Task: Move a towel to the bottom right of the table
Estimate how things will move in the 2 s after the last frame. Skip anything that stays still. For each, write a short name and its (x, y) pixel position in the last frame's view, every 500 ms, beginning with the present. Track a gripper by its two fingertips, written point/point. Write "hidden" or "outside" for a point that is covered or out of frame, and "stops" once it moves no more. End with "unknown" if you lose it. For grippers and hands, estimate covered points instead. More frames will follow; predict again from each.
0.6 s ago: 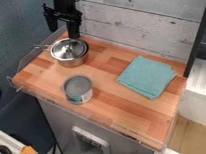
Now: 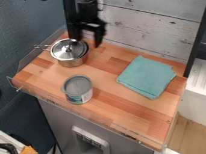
teal towel: (147, 77) (147, 77) (147, 77) (134, 91) (121, 107)
black robot gripper: (77, 40)/(97, 47) (117, 58)/(137, 68) (140, 75)/(159, 86) (126, 90)/(146, 101) (113, 103)/(134, 115)

